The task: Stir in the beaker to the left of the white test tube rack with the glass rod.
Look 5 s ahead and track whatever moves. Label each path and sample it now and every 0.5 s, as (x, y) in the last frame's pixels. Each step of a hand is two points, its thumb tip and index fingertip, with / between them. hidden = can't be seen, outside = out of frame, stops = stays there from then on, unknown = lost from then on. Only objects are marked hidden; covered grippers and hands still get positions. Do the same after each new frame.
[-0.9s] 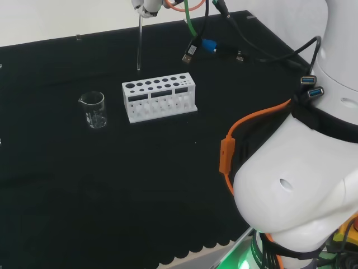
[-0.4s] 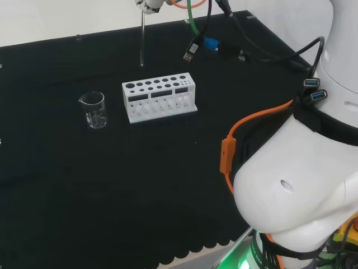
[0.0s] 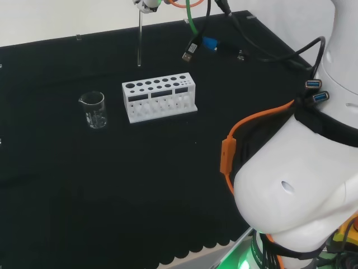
glass rod: (140, 26) (124, 30) (105, 39) (98, 41) (90, 44) (87, 50) (90, 57) (93, 64) (96, 72) (94, 78) (89, 84)
robot hand: (143, 10)/(139, 6) (127, 12)/(122, 8) (109, 20)/(103, 16) (101, 23)/(95, 17) (93, 26)/(87, 21) (90, 32)/(83, 26) (92, 38)/(86, 33) (96, 45)/(89, 40) (97, 53)/(91, 47) (95, 58)/(89, 53) (89, 65)/(83, 60)

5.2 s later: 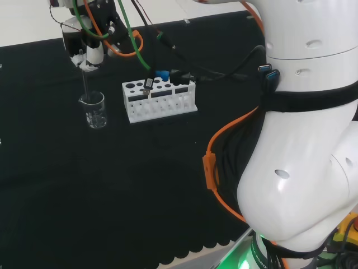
glass rod: (86, 87) (91, 85) (96, 83) (94, 85) (86, 86) (86, 86) (91, 86) (96, 87) (92, 88) (88, 88) (95, 86)
robot hand: (86, 68)/(80, 62) (92, 66)/(85, 60) (97, 64)/(91, 58) (95, 66)/(89, 60) (87, 67)/(80, 61) (86, 67)/(79, 61) (91, 67)/(85, 62) (97, 68)/(91, 62) (93, 69)/(86, 64) (89, 69)/(82, 63) (96, 67)/(89, 62)

